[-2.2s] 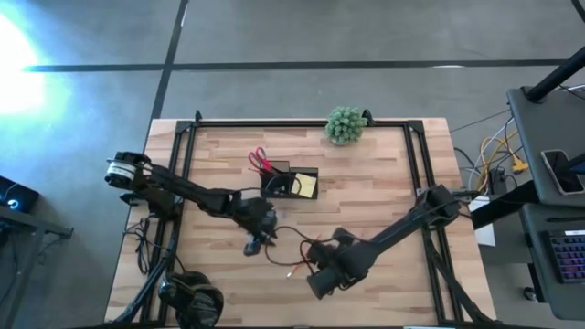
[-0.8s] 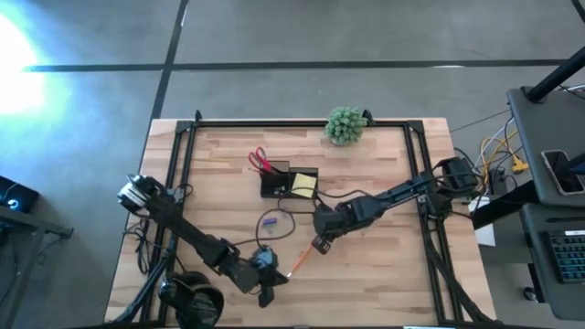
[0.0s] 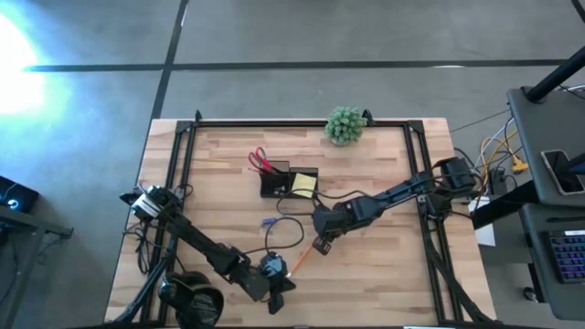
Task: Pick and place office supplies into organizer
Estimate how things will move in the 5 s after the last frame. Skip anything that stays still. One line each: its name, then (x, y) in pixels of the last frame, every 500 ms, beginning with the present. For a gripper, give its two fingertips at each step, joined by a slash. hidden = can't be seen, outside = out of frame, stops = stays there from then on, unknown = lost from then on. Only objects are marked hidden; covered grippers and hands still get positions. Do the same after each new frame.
orange pencil: (303, 256) (303, 256) (303, 257) (305, 258) (308, 259) (312, 259) (314, 259) (311, 261) hidden (297, 232) (294, 232)
robot's left gripper: (296, 288)/(296, 288) (296, 287)/(296, 287) (291, 287)/(292, 291) (291, 273)/(294, 281) (296, 278)/(300, 285) (292, 264)/(296, 272) (287, 253)/(292, 260) (281, 251)/(285, 259) (264, 254)/(268, 262) (269, 250)/(272, 255) (271, 250)/(271, 250)
robot's right gripper: (320, 234)/(320, 234) (317, 234)/(317, 234) (318, 233)/(318, 233) (318, 233)/(318, 233) (318, 233)/(318, 233) (319, 233)/(319, 233) (329, 259)/(329, 259) (306, 280)/(306, 280) (299, 240)/(299, 239) (323, 234)/(323, 234) (318, 234)/(318, 234)

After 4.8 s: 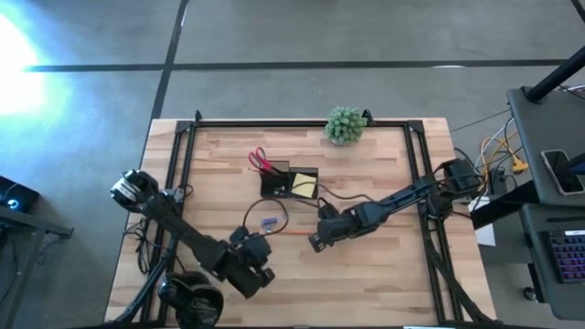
robot's left gripper: (271, 251)/(272, 251) (269, 250)/(269, 250) (269, 247)/(269, 247) (270, 239)/(270, 239) (266, 239)/(266, 239) (261, 232)/(261, 232) (263, 233)/(263, 233) (263, 233)/(263, 233) (263, 233)/(263, 233) (265, 234)/(265, 234) (271, 240)/(271, 240)

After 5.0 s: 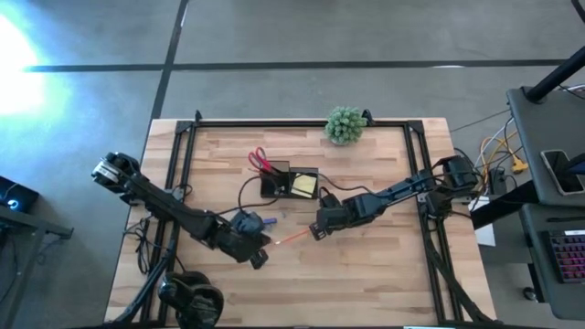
orange pencil: (300, 234) (299, 234) (299, 235) (299, 235) (299, 235) (298, 235) (295, 229) (278, 202) (262, 175) (263, 171) (267, 166)
robot's left gripper: (271, 240)/(271, 240) (275, 243)/(277, 250) (276, 239)/(278, 246) (275, 240)/(277, 247) (277, 238)/(279, 245) (278, 242)/(278, 244) (278, 243)/(278, 243) (264, 231)/(264, 232) (240, 189)/(240, 189) (240, 176)/(240, 176) (249, 164)/(249, 164)
robot's right gripper: (323, 224)/(323, 224) (323, 224)/(323, 224) (322, 224)/(322, 224) (322, 224)/(322, 224) (323, 224)/(323, 224) (323, 224)/(323, 224) (322, 224)/(322, 224) (313, 206)/(314, 206) (325, 182)/(326, 182) (331, 199)/(332, 199) (336, 197)/(337, 197)

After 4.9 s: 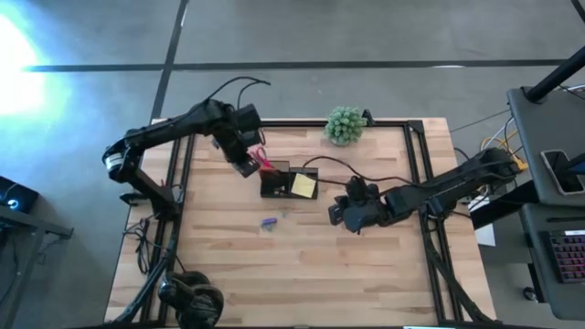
robot's left gripper: (245, 170)/(245, 170) (250, 168)/(250, 169) (251, 155)/(253, 159) (259, 161)/(263, 167) (267, 212)/(268, 220) (270, 228)/(271, 236) (235, 198)/(238, 205) (216, 187)/(219, 193) (209, 179)/(212, 185) stops
robot's right gripper: (335, 197)/(336, 197) (332, 201)/(333, 200) (324, 211)/(325, 210) (320, 213)/(320, 212) (319, 219)/(319, 218) (327, 237)/(326, 234) (293, 225)/(290, 218) (280, 219)/(277, 212) (285, 218)/(283, 212) (284, 216)/(283, 213) (270, 187)/(270, 186)

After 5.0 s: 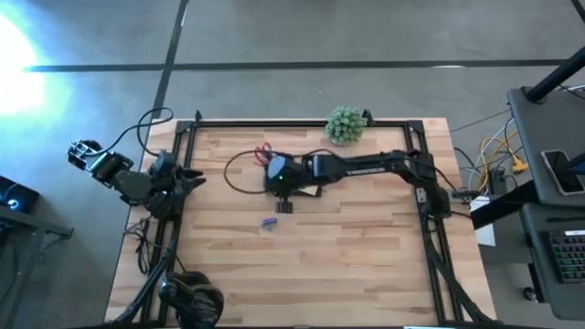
small purple eraser: (270, 221) (270, 221) (270, 221) (270, 221) hidden hidden hidden hidden hidden hidden (282, 181)
robot's right gripper: (270, 187)/(270, 186) (275, 179)/(275, 178) (280, 182)/(282, 175) (285, 201)/(286, 191) (277, 225)/(276, 215) (275, 222)/(273, 213) (274, 213)/(274, 212) (288, 177)/(288, 177) (283, 181)/(283, 180) (285, 184)/(287, 175) (279, 224)/(276, 214)

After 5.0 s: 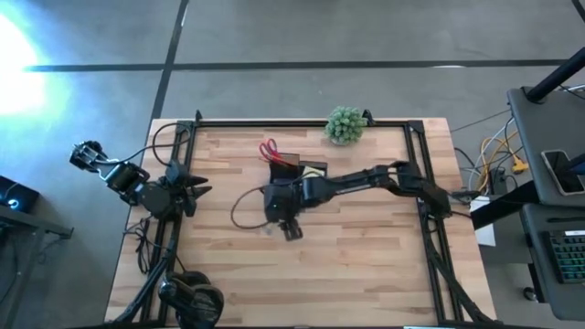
robot's right gripper: (279, 224)/(276, 214) (270, 229)/(269, 220) (270, 232)/(269, 224) (269, 224)/(269, 222) (281, 171)/(282, 170) (282, 177)/(283, 175) (283, 177)/(286, 171) (282, 177)/(287, 168) (284, 178)/(285, 168) stops

